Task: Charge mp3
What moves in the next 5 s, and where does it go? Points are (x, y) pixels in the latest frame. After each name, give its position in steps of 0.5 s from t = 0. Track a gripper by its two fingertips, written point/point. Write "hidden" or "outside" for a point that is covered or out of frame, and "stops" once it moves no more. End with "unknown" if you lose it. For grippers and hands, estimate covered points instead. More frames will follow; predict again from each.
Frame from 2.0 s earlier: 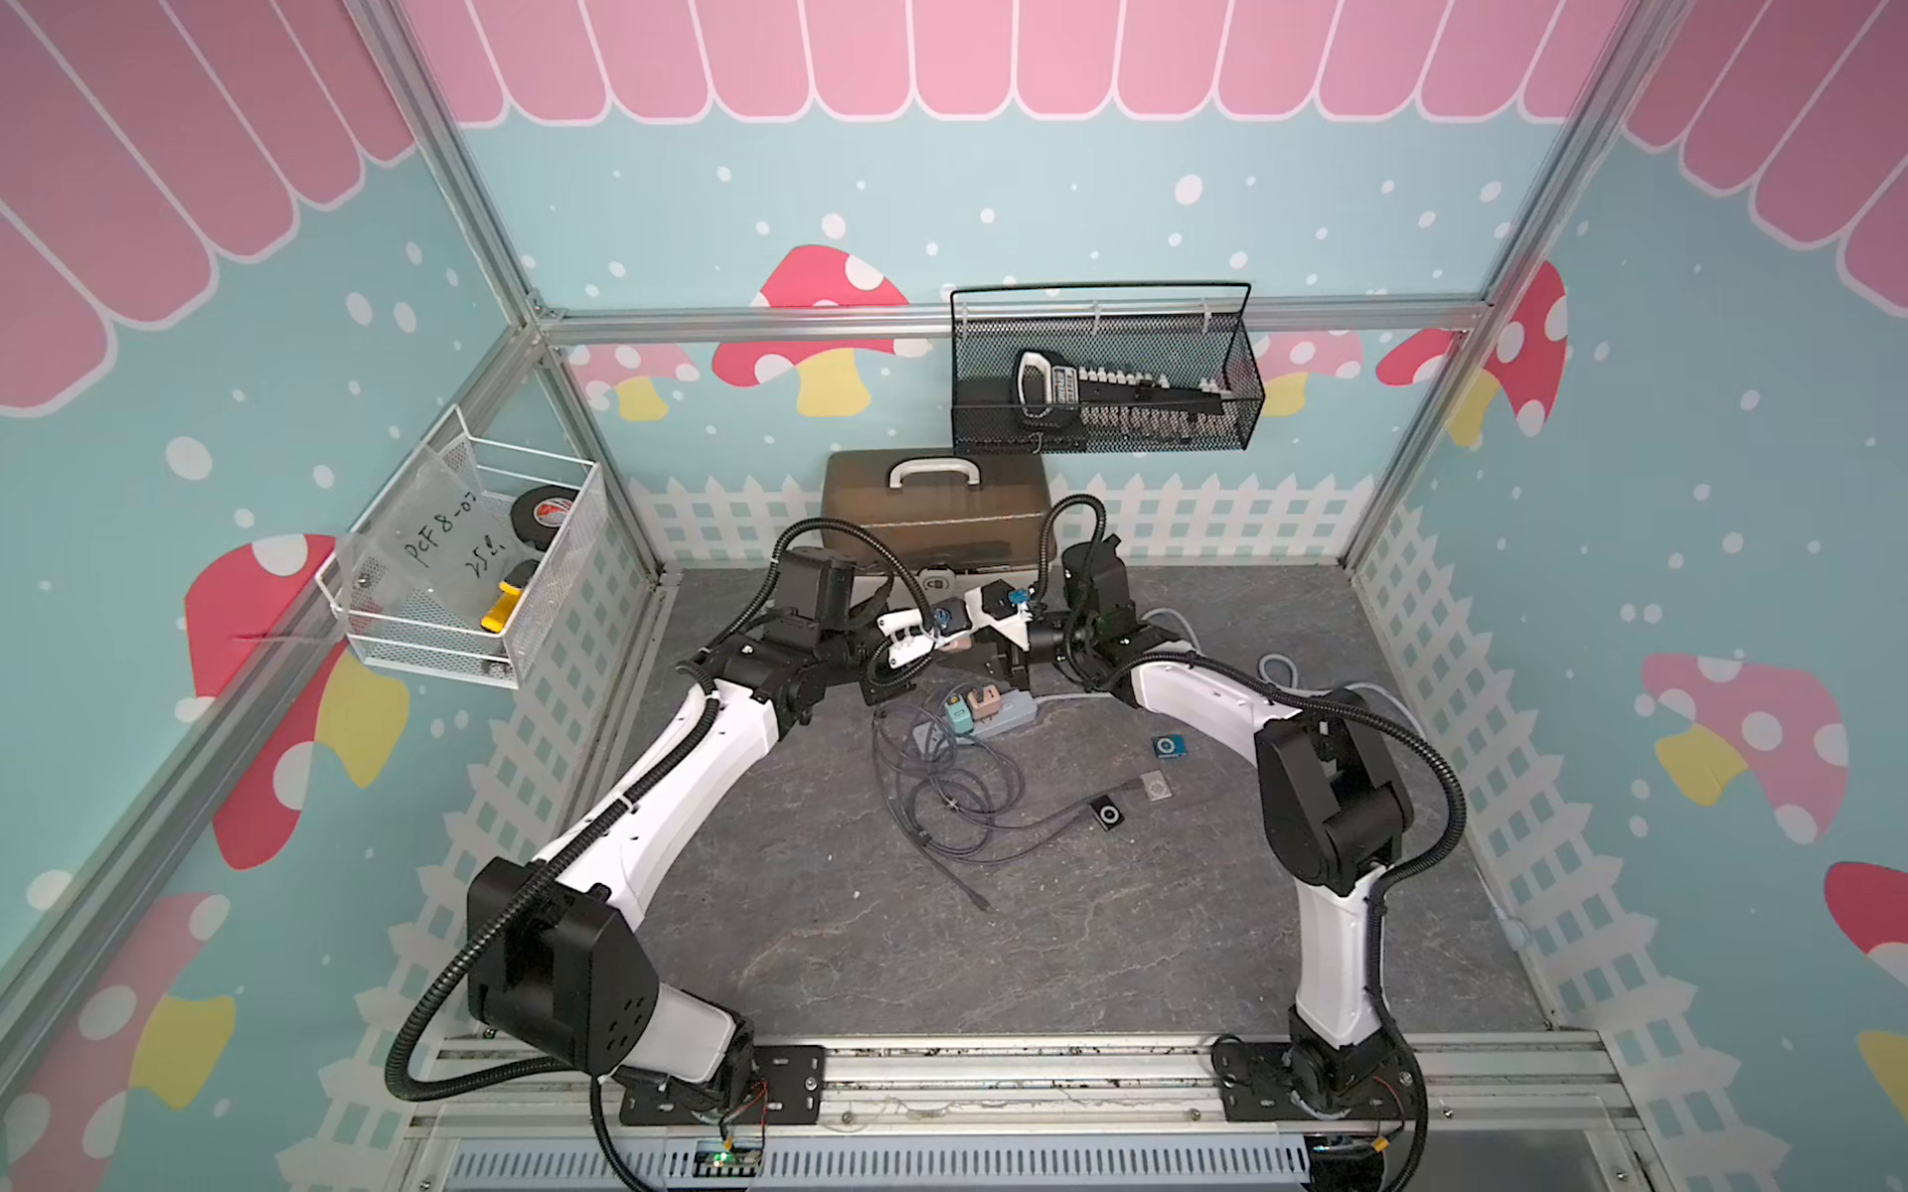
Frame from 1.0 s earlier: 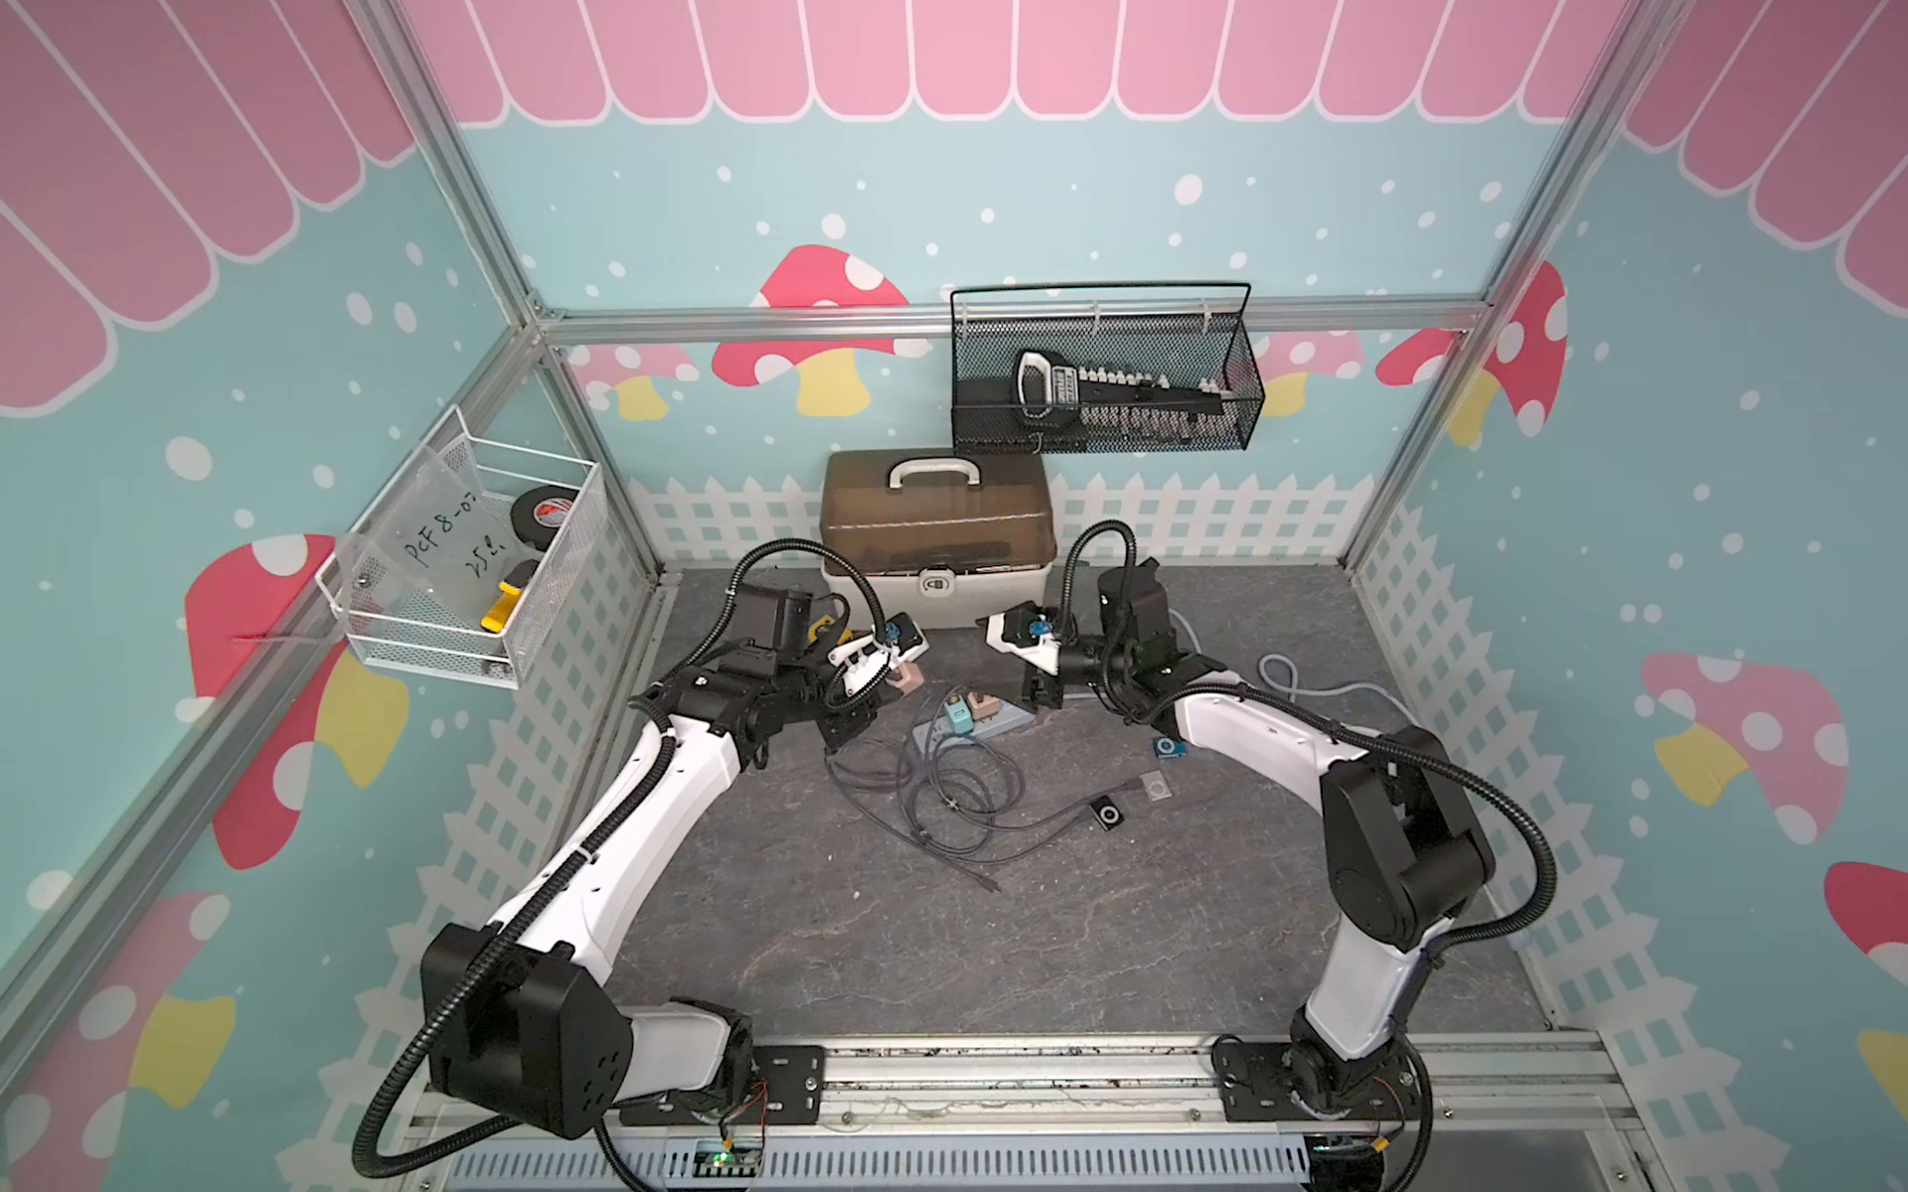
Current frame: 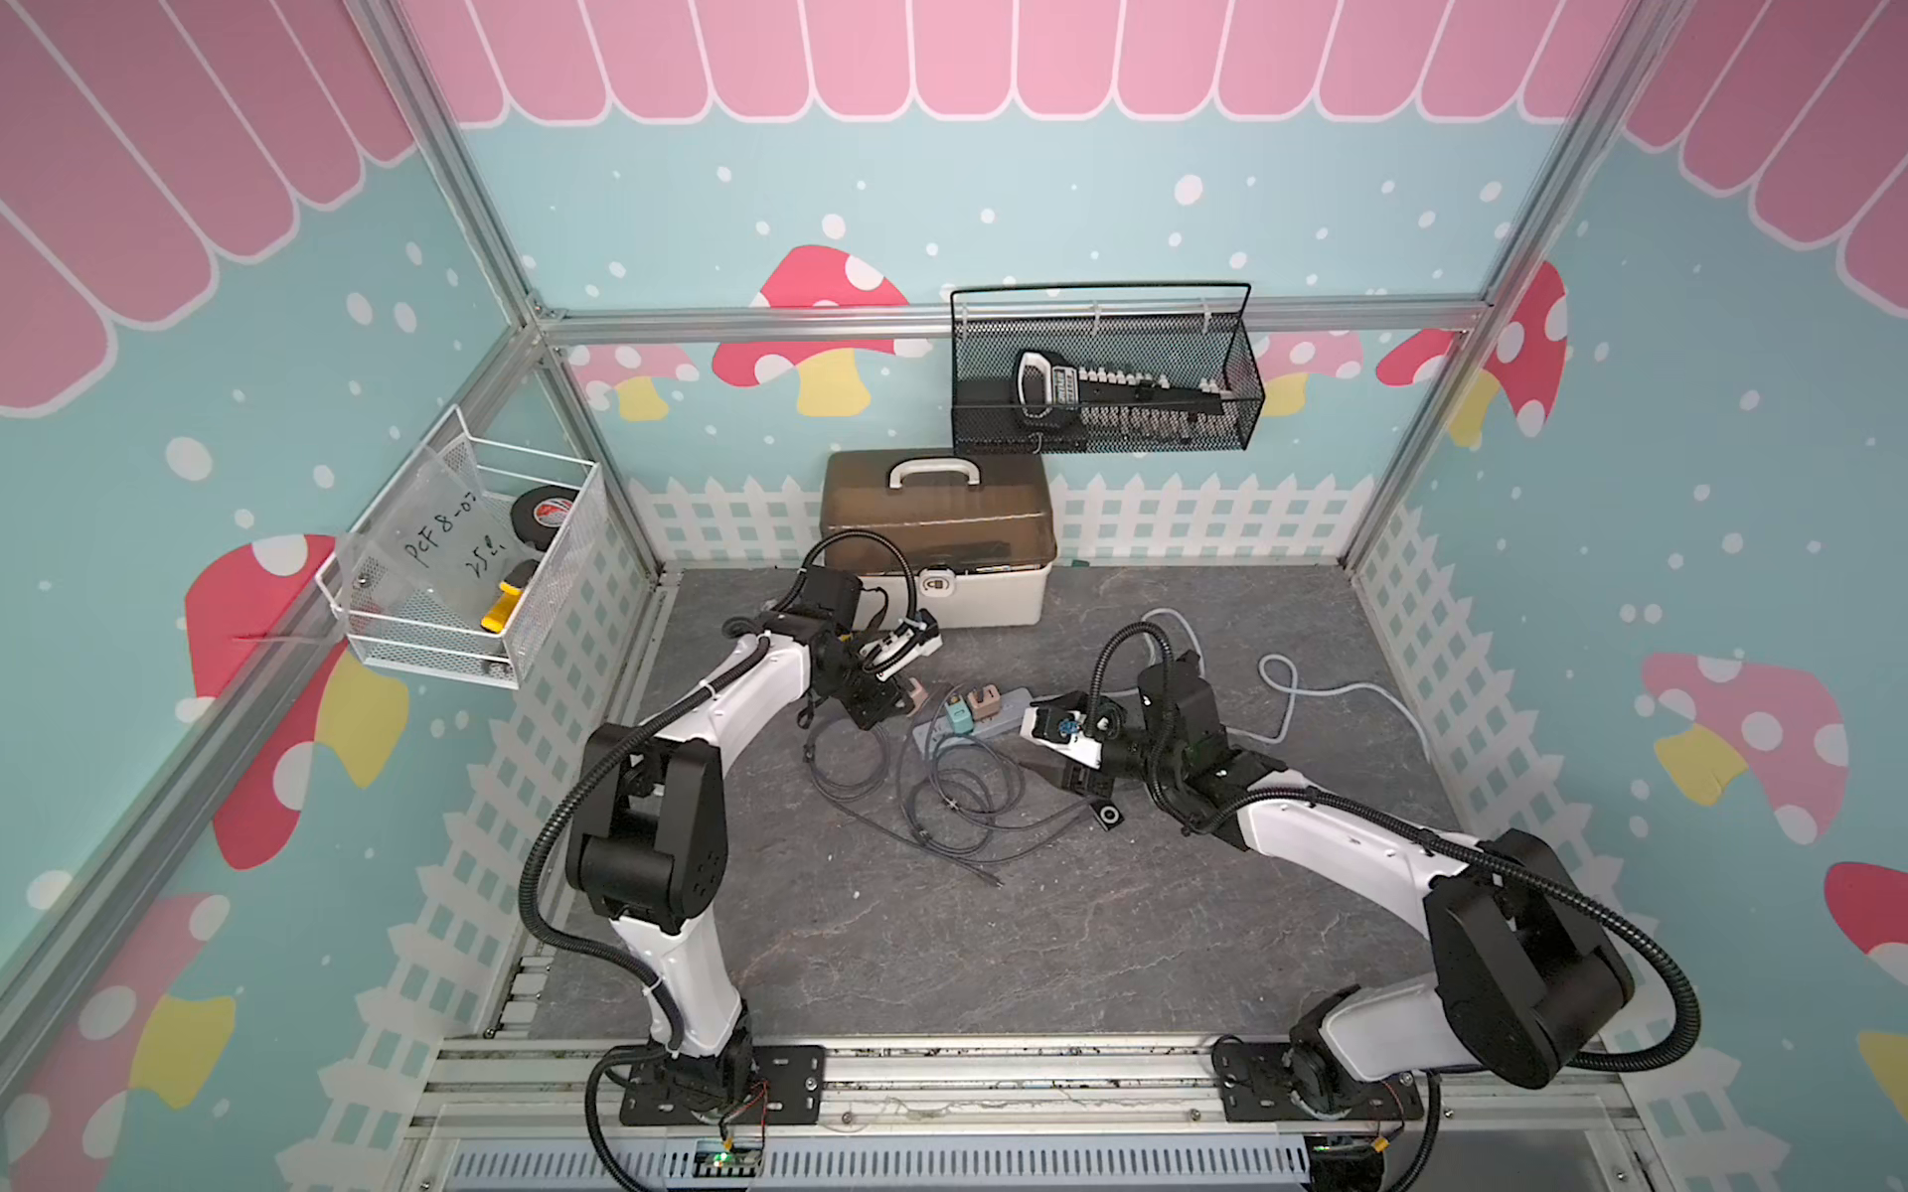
robot's left gripper: (899, 697)/(906, 706) (914, 719)/(921, 729) (919, 711)/(925, 721) (919, 710)/(925, 721) (918, 714)/(923, 725) (920, 719)/(926, 729) (922, 721)/(927, 731) (922, 720)/(928, 730) (923, 721)/(929, 731) (916, 706)/(934, 733) (887, 667)/(928, 716)

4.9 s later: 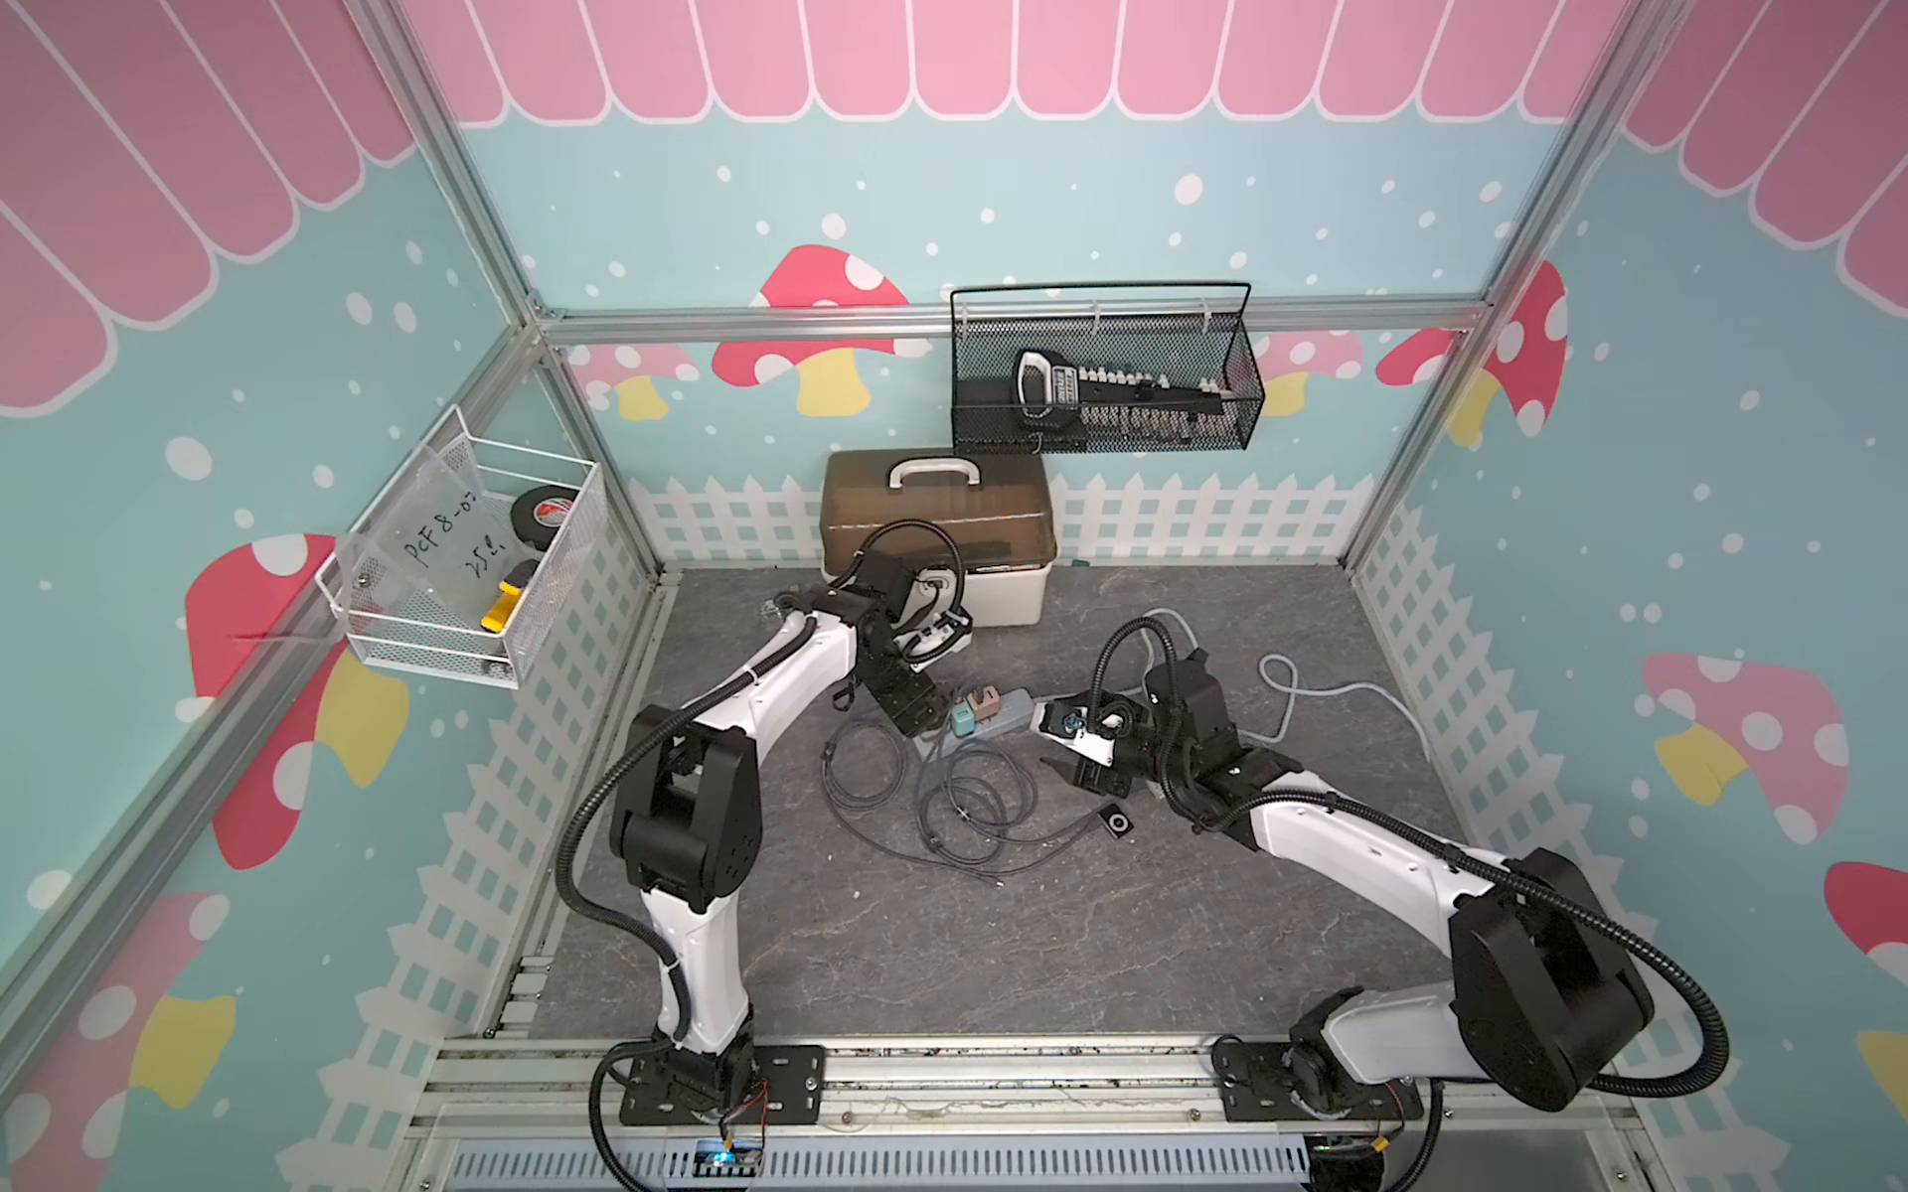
grey charging cable: (891, 793) (891, 793) (891, 793) (891, 793) (891, 793) (891, 793) (897, 791) (916, 790) (939, 790) stops
robot's left gripper: (897, 673)/(936, 722) (856, 626)/(915, 664) (803, 621)/(876, 633) (787, 629)/(863, 634) (780, 626)/(857, 632) (780, 626)/(853, 633) (812, 636)/(885, 654) (932, 680)/(980, 732) (996, 703)/(1020, 752) (1010, 737)/(1026, 780) (1030, 752)/(1038, 777)
robot's right gripper: (1044, 757)/(1059, 707) (1051, 809)/(1059, 768) (1027, 893)/(1031, 868) (1011, 912)/(1015, 896) (989, 893)/(995, 877) (986, 890)/(989, 883) (1003, 879)/(1005, 876) (1028, 795)/(1029, 792) (1043, 768)/(1044, 766) stops

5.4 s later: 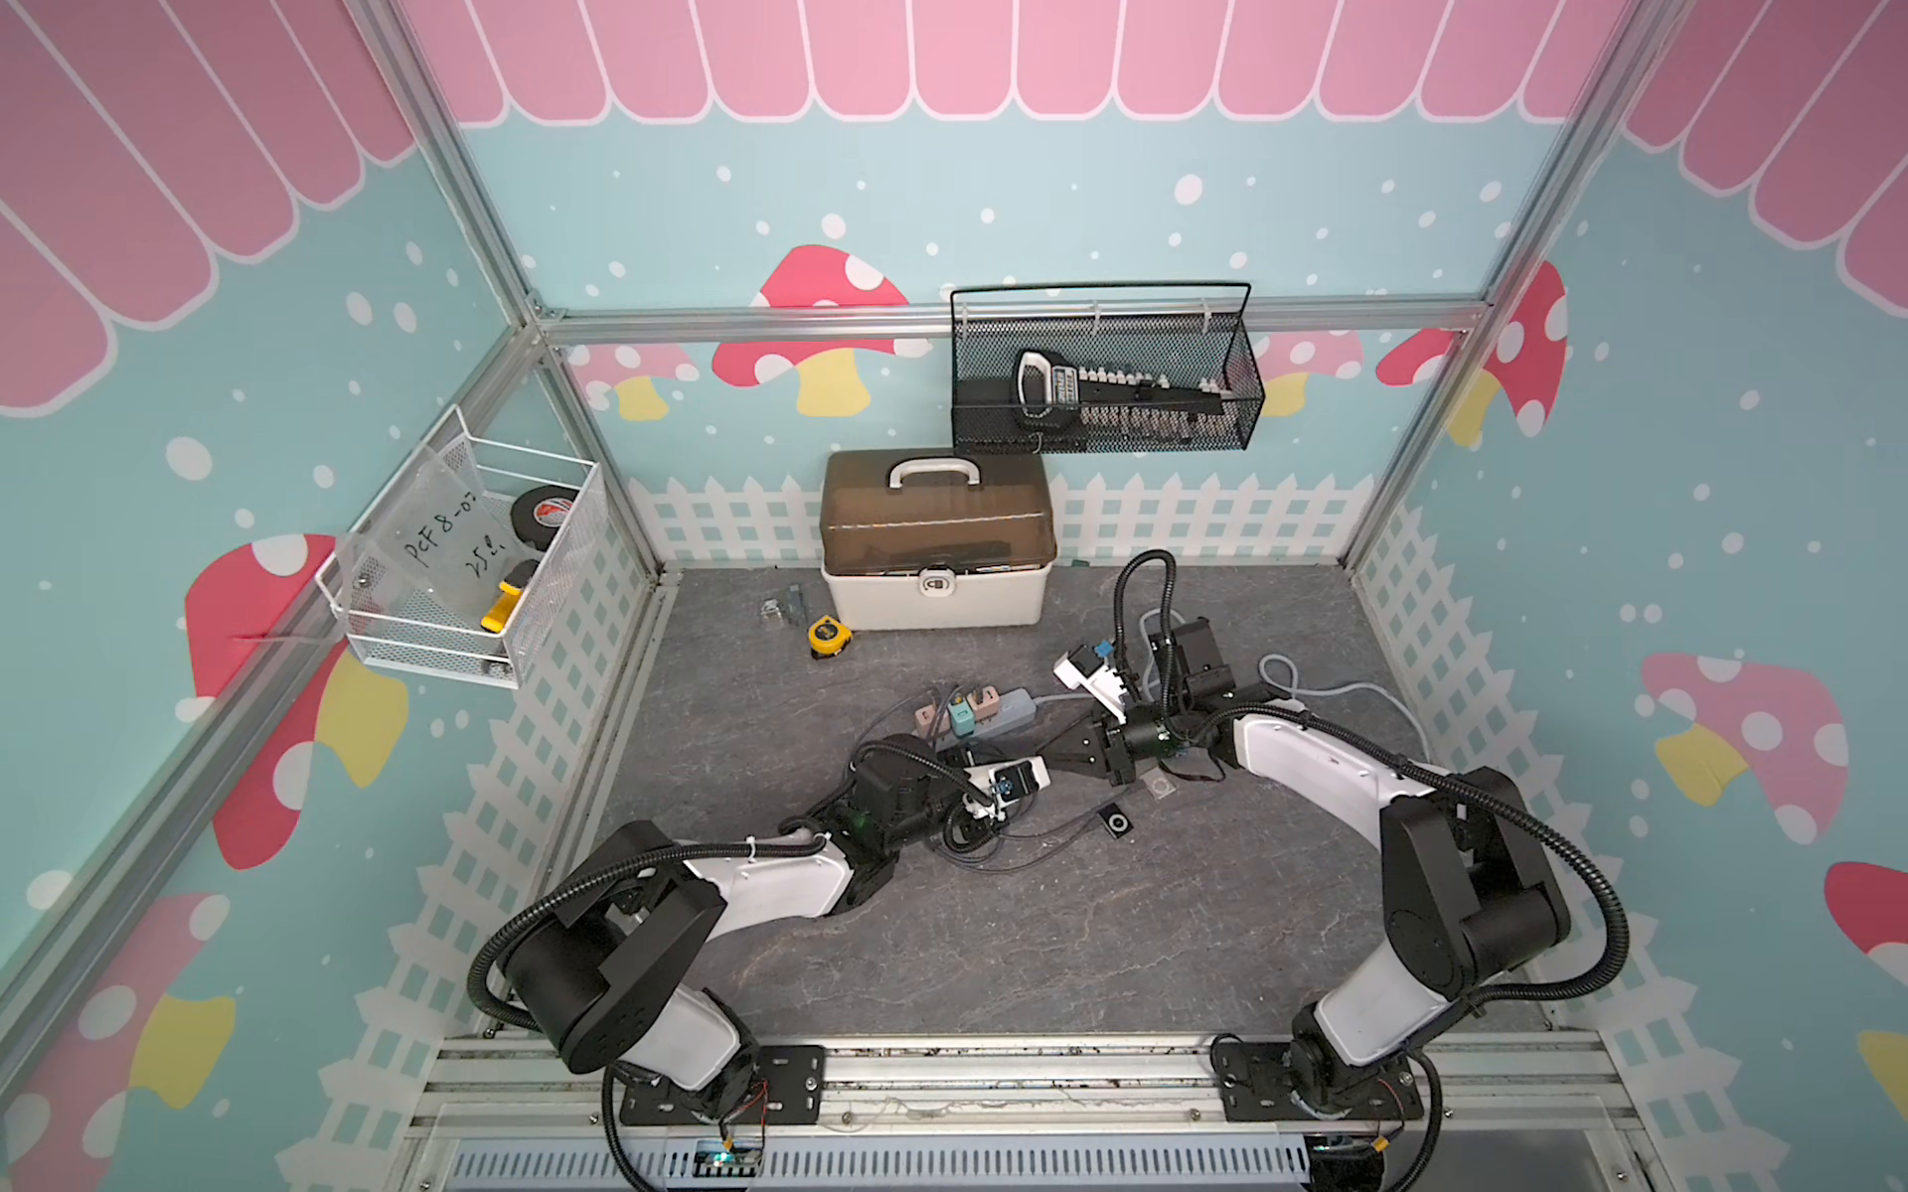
robot's right gripper: (1039, 759)/(1039, 758) (1048, 752)/(1051, 738) (1080, 785)/(1080, 754) (1071, 795)/(1068, 761) (1057, 794)/(1056, 779) (1055, 788)/(1055, 784) (1049, 771)/(1048, 768) (1047, 770)/(1046, 767) (1047, 764)/(1047, 761) (1055, 770)/(1056, 736) (1085, 754)/(1091, 720)

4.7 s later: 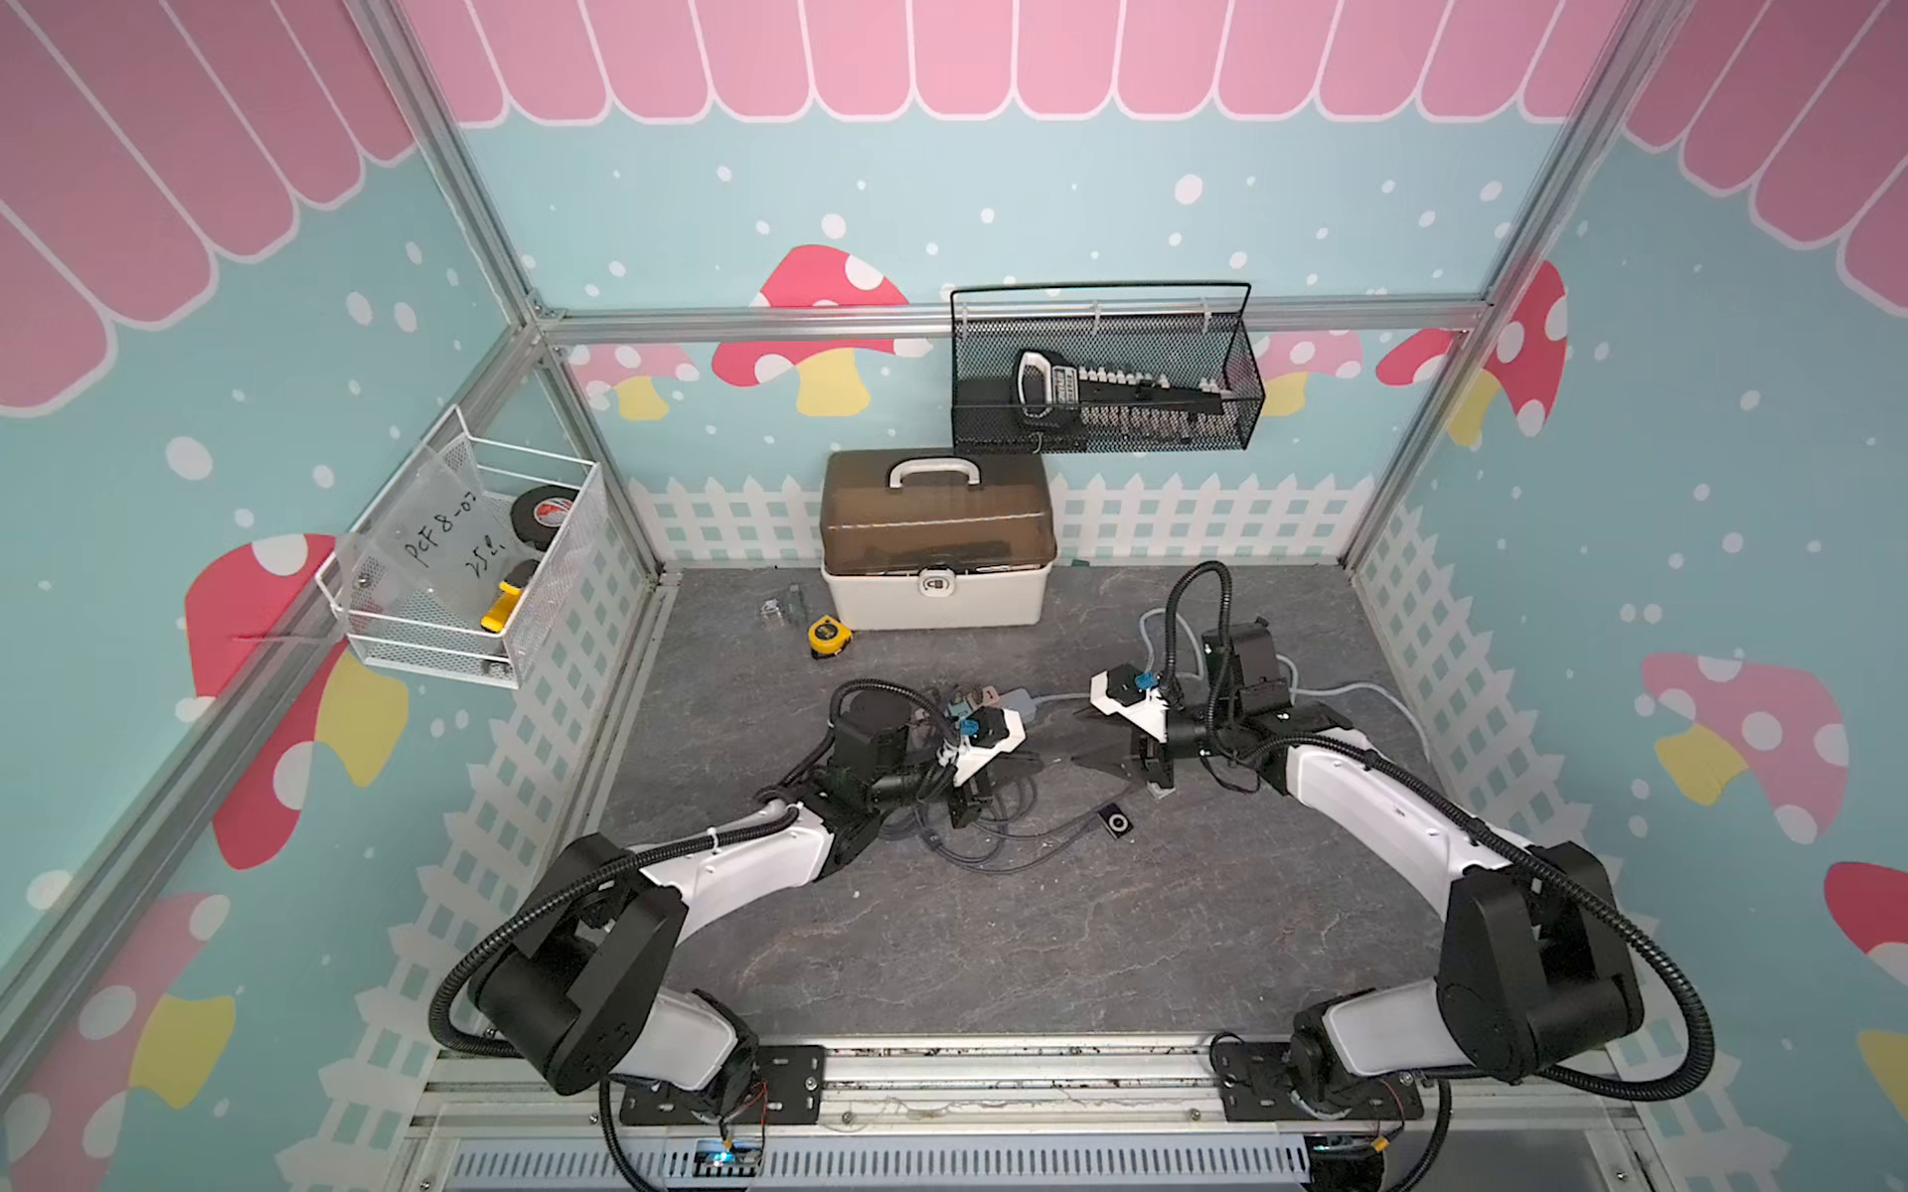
robot's left gripper: (1038, 763)/(1039, 764) (1042, 743)/(1042, 745) (1049, 752)/(1049, 753) (1051, 753)/(1051, 754) (1029, 741)/(1037, 768) (1043, 745)/(1047, 762) (1046, 754)/(1047, 755) (1029, 733)/(1029, 734) (1011, 710)/(1011, 711) stops
robot's right gripper: (1074, 758)/(1077, 723) (1095, 748)/(1101, 720) (1067, 764)/(1068, 735) (1058, 758)/(1058, 752) (1058, 753)/(1058, 750) (1057, 750)/(1057, 747) (1058, 753)/(1057, 747) (1082, 738)/(1100, 706) (1158, 697)/(1217, 731) (1174, 706)/(1211, 764) (1162, 698)/(1195, 747)

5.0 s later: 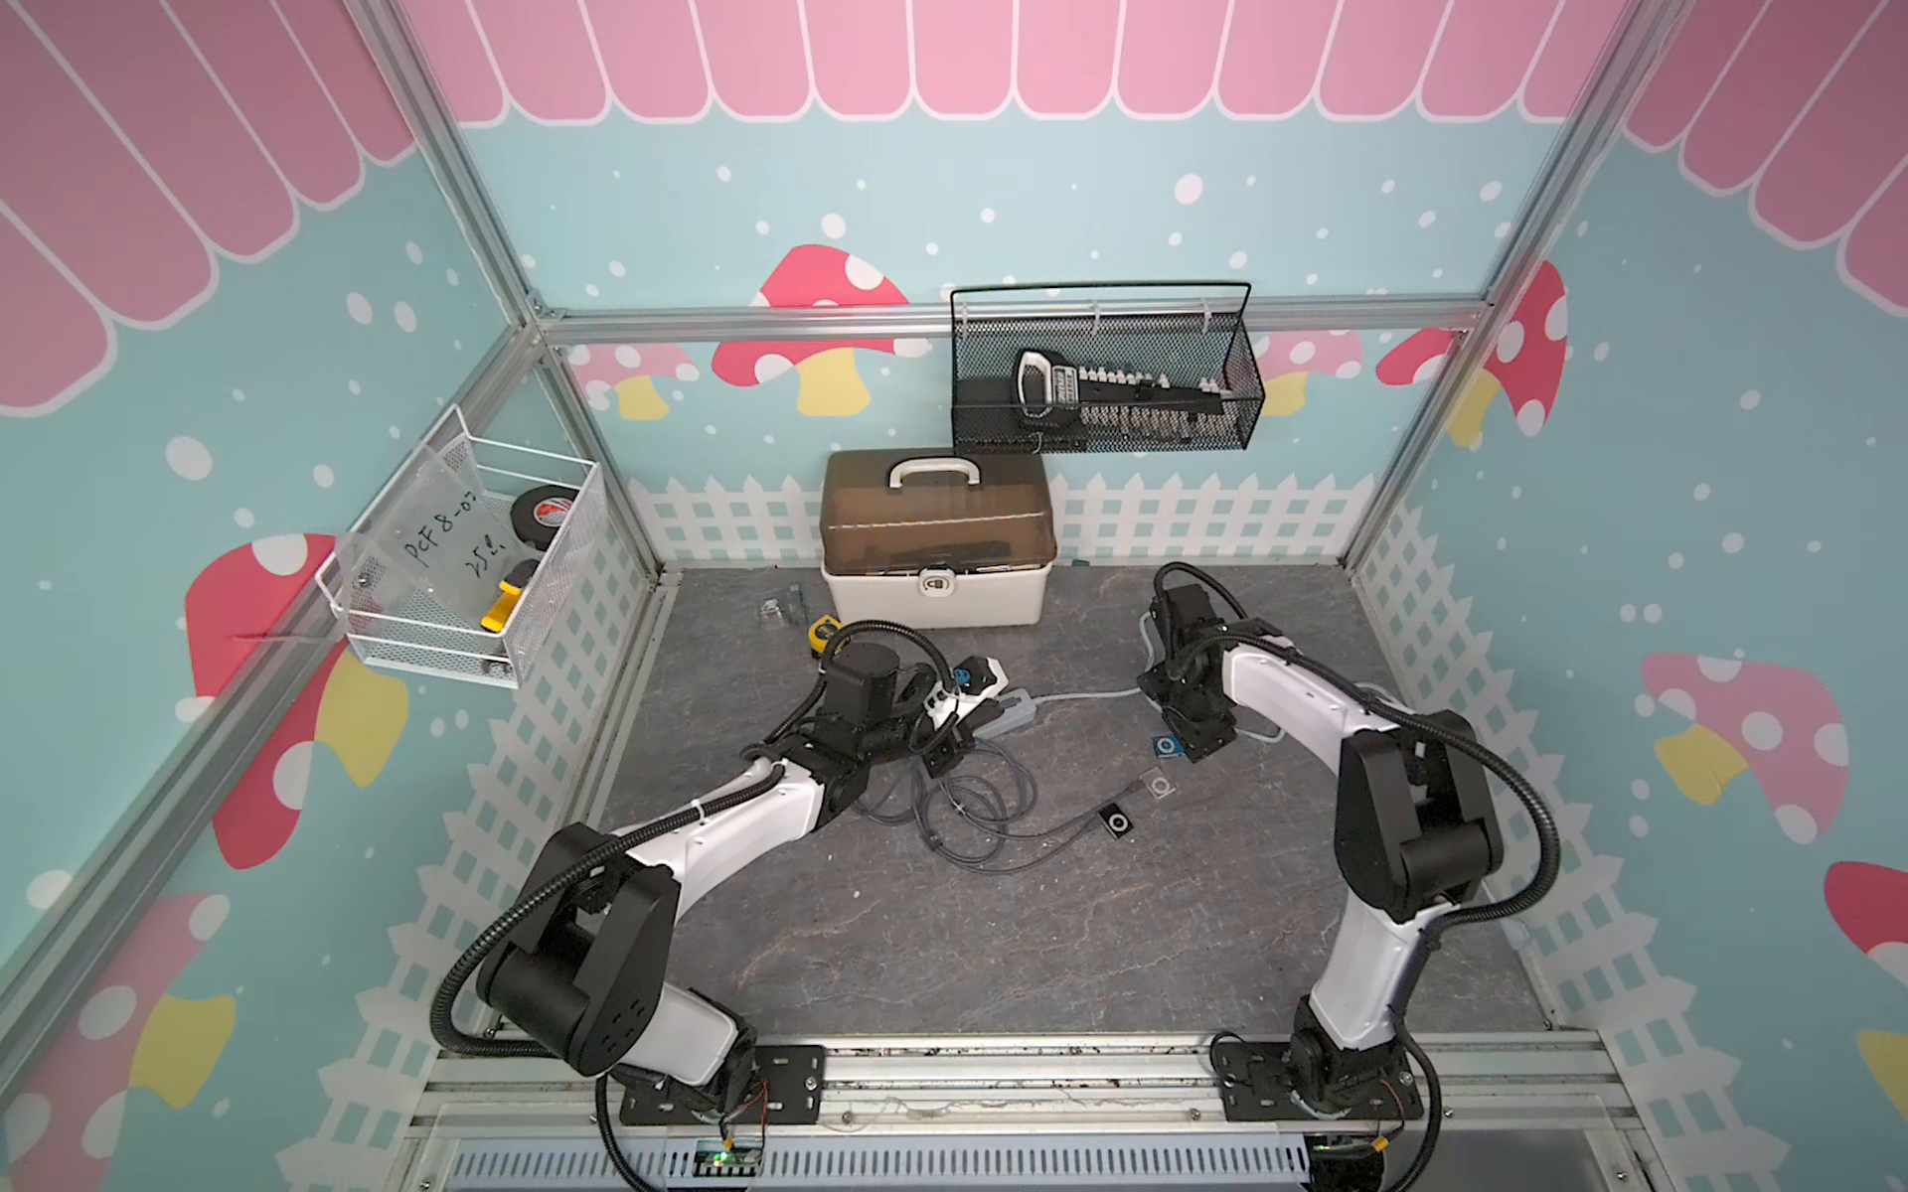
robot's right gripper: (1162, 698)/(1195, 747) (1156, 721)/(1188, 761) (1161, 726)/(1185, 760) (1158, 733)/(1177, 758) (1159, 740)/(1171, 751) (1125, 749)/(1141, 751) (1093, 768)/(1119, 759) (1095, 771)/(1120, 762) (1098, 770)/(1120, 764) (1101, 766)/(1115, 762) (1096, 719)/(1111, 714)

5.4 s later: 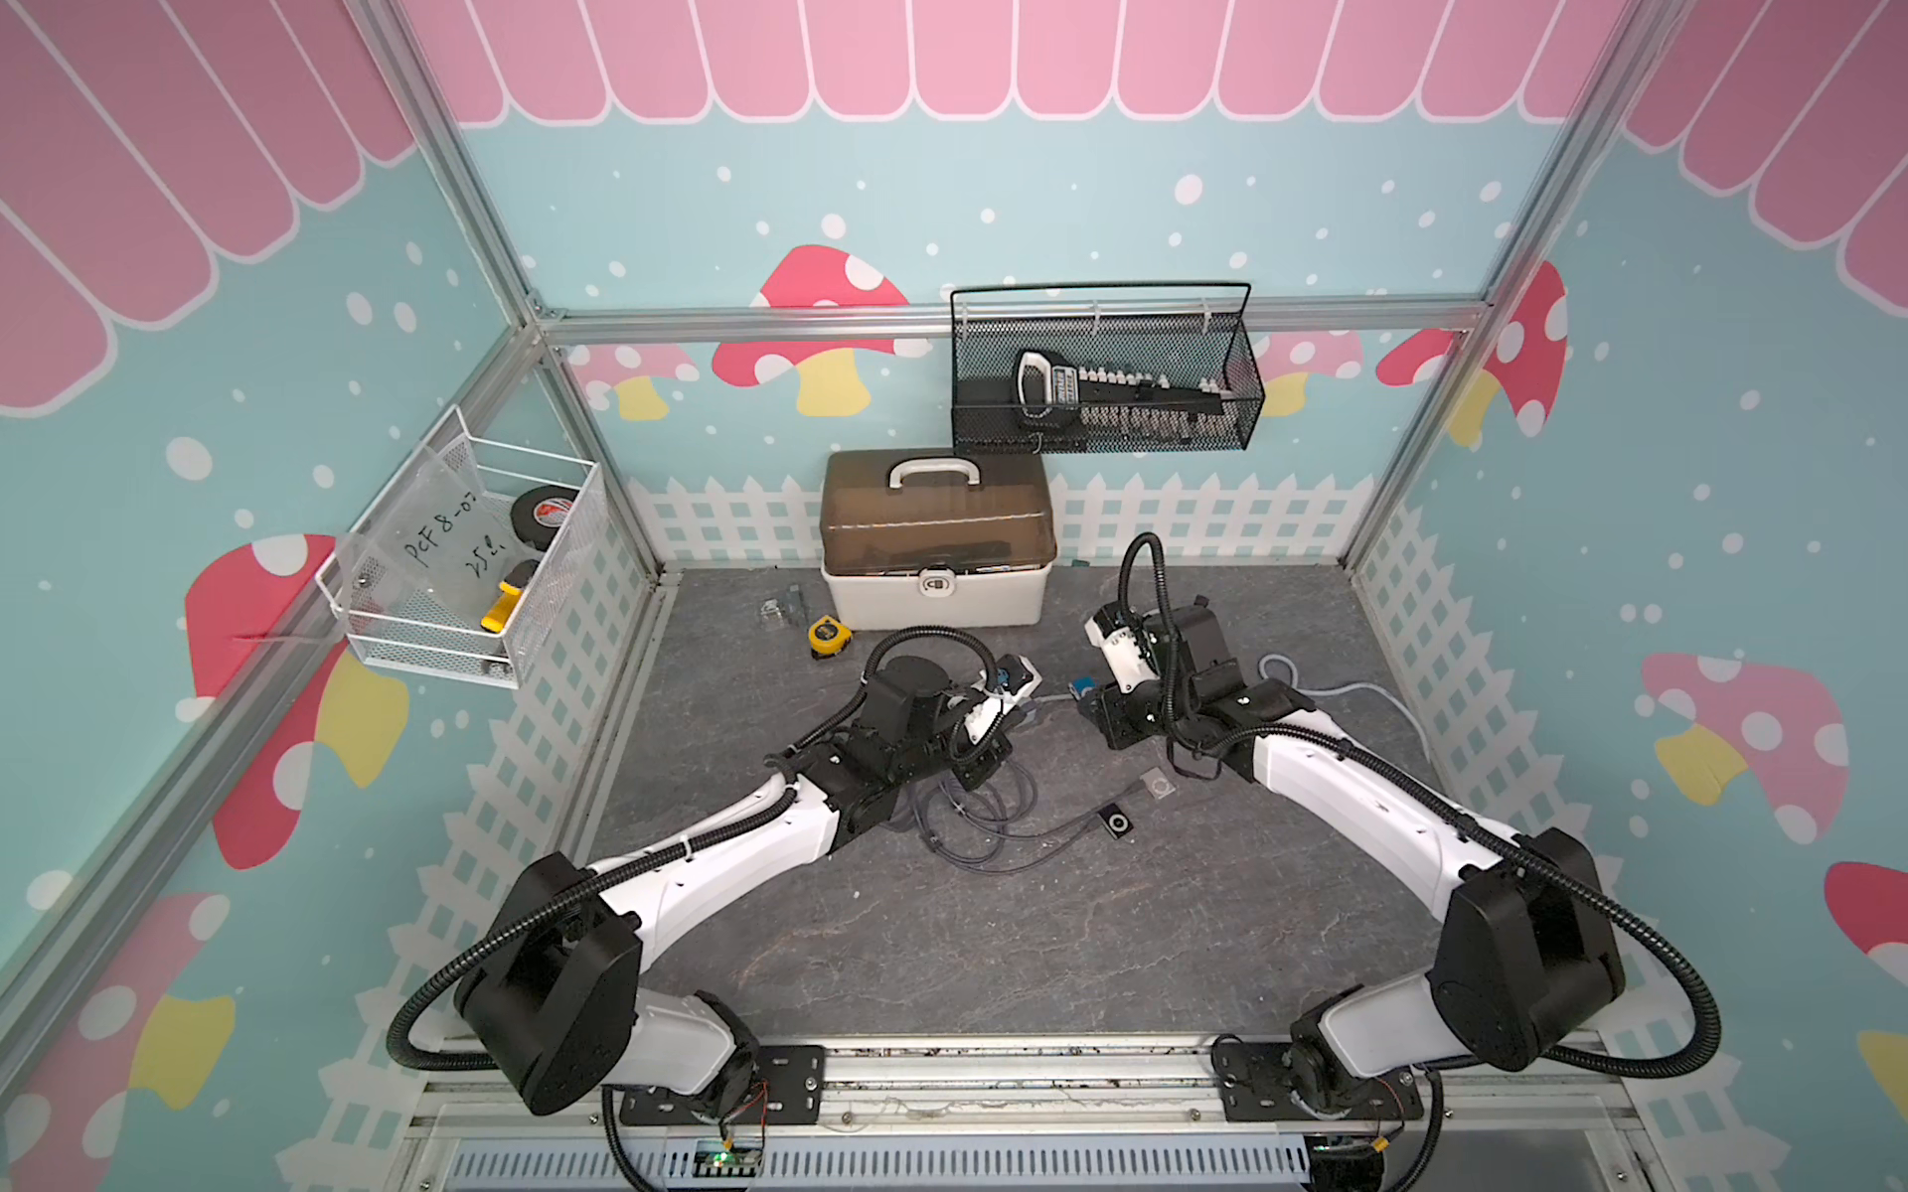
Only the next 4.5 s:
robot's left gripper: (1019, 714)/(1020, 715) (1038, 716)/(1039, 717) (1048, 711)/(1049, 712) stops

